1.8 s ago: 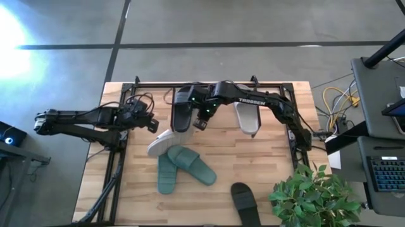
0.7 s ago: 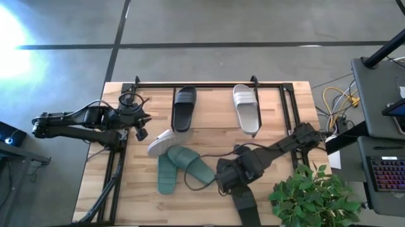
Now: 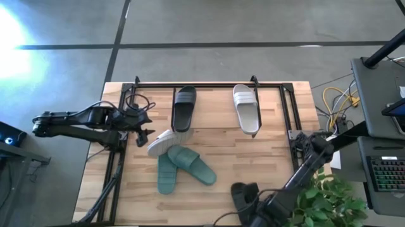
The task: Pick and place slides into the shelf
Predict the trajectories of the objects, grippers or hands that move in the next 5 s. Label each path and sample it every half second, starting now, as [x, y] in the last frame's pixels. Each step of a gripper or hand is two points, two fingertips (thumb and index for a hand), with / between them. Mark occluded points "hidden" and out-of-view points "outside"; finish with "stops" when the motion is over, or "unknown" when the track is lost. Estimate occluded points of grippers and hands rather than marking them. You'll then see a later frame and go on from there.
black slide sandal: [246, 207] [246, 207] [245, 206] [242, 197] [213, 143] [207, 121] [203, 108] [203, 104] [202, 106] stops
robot's left gripper: [152, 122]/[155, 130] [154, 123]/[156, 131] [153, 122]/[156, 130] [153, 122]/[156, 130] [155, 121]/[157, 130] [152, 114]/[156, 123] stops
robot's right gripper: [250, 215]/[246, 205] [244, 212]/[241, 202] [242, 204]/[240, 194] [235, 183]/[235, 182] [213, 126]/[213, 126] [206, 92]/[206, 91] [199, 96]/[199, 94] [203, 94]/[205, 87] [202, 97]/[204, 90] [202, 99]/[203, 92] [203, 105]/[205, 98]

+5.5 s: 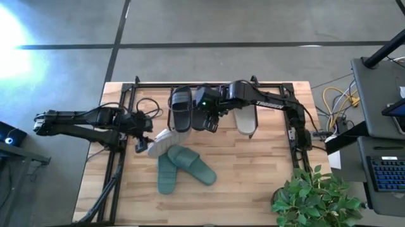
black slide sandal: [182, 109] [182, 109] [182, 109] [182, 109] [203, 70] hidden hidden hidden hidden hidden hidden
white slide sandal: [169, 141] [169, 141] [167, 141] [154, 140] [147, 114] [151, 120] [157, 119] [191, 127] [209, 123] [221, 115] [227, 114]
robot's left gripper: [152, 132]/[154, 140] [148, 139]/[150, 146] [153, 142]/[156, 148] [135, 146]/[135, 147] [130, 124]/[130, 125] [132, 129]/[131, 129] [137, 128]/[137, 128] [169, 120]/[169, 120] [201, 103]/[200, 103] [207, 103]/[207, 104] [210, 107]/[210, 107]
robot's right gripper: [207, 118]/[210, 111] [206, 121]/[210, 114] [206, 125]/[210, 118] [211, 125]/[214, 119] [219, 120]/[222, 116] [232, 101]/[235, 98] [230, 109]/[233, 105] [228, 115]/[230, 112] [233, 115]/[236, 111] [236, 112]/[236, 104] [234, 110]/[234, 99]

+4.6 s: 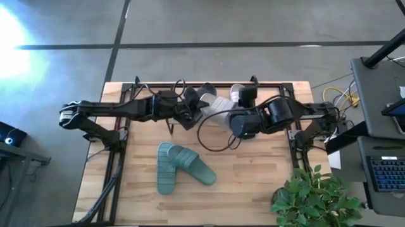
white slide sandal: [224, 113] [227, 114] [230, 116] [234, 115] [224, 104] [222, 103] stops
robot's left gripper: [207, 103]/[206, 104] [212, 107]/[212, 107] [208, 95]/[208, 96] [193, 79]/[195, 88] [172, 85]/[176, 94] [163, 90]/[168, 99] [163, 91]/[167, 100] [164, 91]/[168, 100] [180, 97]/[182, 106] [188, 100]/[189, 110] [190, 103]/[192, 113]
robot's right gripper: [236, 112]/[236, 103] [233, 109]/[233, 99] [233, 101]/[233, 101] [236, 100]/[236, 100] [232, 93]/[232, 93] [230, 94]/[231, 94] [231, 94]/[232, 93] [231, 95]/[236, 89] [231, 97]/[236, 91] [229, 104]/[233, 97] [229, 109]/[233, 102]

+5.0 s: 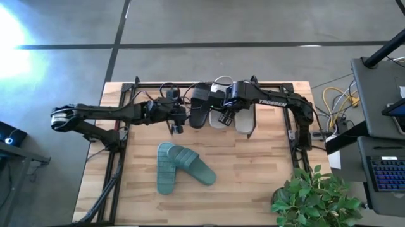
black slide sandal: [200, 105] [200, 105] [200, 105] [200, 105] [200, 106] [199, 108] [198, 111] [198, 112] stops
white slide sandal: [221, 102] [221, 102] [221, 102] [221, 102] [220, 103] [219, 104] [219, 106] [219, 108] [219, 110] stops
white slide sandal: [242, 109] [242, 109] [242, 109] [242, 109] [242, 109] [242, 110] [241, 110] [241, 113] [242, 117] stops
wooden shelf with black frame: [211, 109] [211, 109] [211, 109] [211, 109] [211, 110] [211, 111] [210, 113] [210, 115] stops
green potted plant: [316, 202] [316, 202] [316, 202] [327, 197] [331, 194] [326, 197] [321, 199] stops
hand on the left: outside outside outside outside [154, 224]/[136, 218] outside outside outside [144, 226]/[129, 221] [153, 221]/[137, 210] [163, 219]/[148, 205]
robot's left gripper: [190, 103]/[192, 113] [181, 100]/[182, 111] [162, 84]/[167, 92] [168, 70]/[173, 73] [176, 75]/[180, 76] [174, 84]/[179, 86] [176, 89]/[181, 92] [175, 82]/[179, 85] [177, 75]/[180, 77] [176, 72]/[179, 72] [183, 81]/[186, 80]
robot's right gripper: [229, 109]/[233, 102] [229, 98]/[235, 92] [231, 58]/[238, 57] [232, 61]/[239, 61] [253, 64]/[260, 64] [249, 87]/[256, 85] [245, 90]/[251, 88] [250, 99]/[257, 97] [229, 69]/[235, 71] [219, 68]/[225, 69] [224, 61]/[230, 60]

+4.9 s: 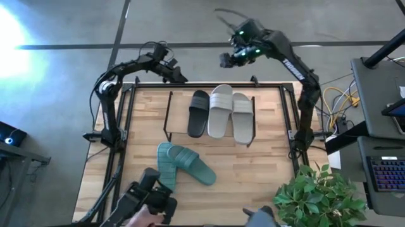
hand on the left: [163, 219]/[148, 205] outside outside outside [157, 224]/[149, 217] [157, 222]/[149, 213] [158, 219]/[149, 209] [165, 219]/[157, 209] [171, 221]/[162, 211] [170, 225]/[161, 215] [172, 225]/[163, 211]
robot's left gripper: [184, 82]/[187, 81] [183, 80]/[187, 81] [189, 85]/[190, 87] [186, 93]/[188, 94] [176, 94]/[177, 97] [178, 89]/[178, 92] [181, 89]/[182, 92] [191, 90]/[192, 92] [192, 92]/[192, 94] [195, 102]/[195, 104] [197, 101]/[197, 104]
robot's right gripper: [221, 66]/[226, 65] [245, 18]/[250, 18] [257, 16]/[261, 20] [256, 21]/[260, 24] [256, 27]/[260, 29] [258, 41]/[263, 43] [259, 43]/[264, 45] [259, 43]/[264, 45] [260, 42]/[266, 43] [261, 45]/[267, 46] [261, 46]/[267, 47]

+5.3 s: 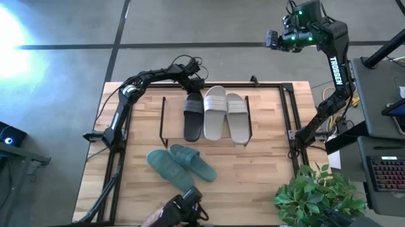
black slide sandal: hidden hidden hidden hidden [198, 88] [192, 76] [185, 74] [166, 123] [152, 157] [160, 176] [172, 173]
hand on the left: [178, 224]/[168, 208] [185, 223]/[178, 204] [187, 222]/[180, 203] [178, 217]/[173, 201] [168, 212]/[165, 198] [157, 213]/[153, 200] [145, 226]/[139, 218] outside outside outside outside
robot's left gripper: [202, 98]/[202, 101] [210, 96]/[209, 100] [211, 99]/[211, 99] [201, 87]/[201, 87] [189, 79]/[189, 79] [181, 66]/[181, 66] [174, 60]/[174, 60] [150, 112]/[150, 112] [141, 140]/[141, 140] [153, 166]/[153, 166] [162, 153]/[162, 153]
robot's right gripper: [262, 46]/[268, 47] [263, 46]/[269, 47] [263, 46]/[269, 47] [263, 46]/[269, 47] [263, 46]/[269, 46] [263, 45]/[269, 46] [262, 43]/[268, 44] [256, 57]/[259, 58] [229, 87]/[227, 84] [211, 140]/[209, 133] [201, 150]/[198, 140]

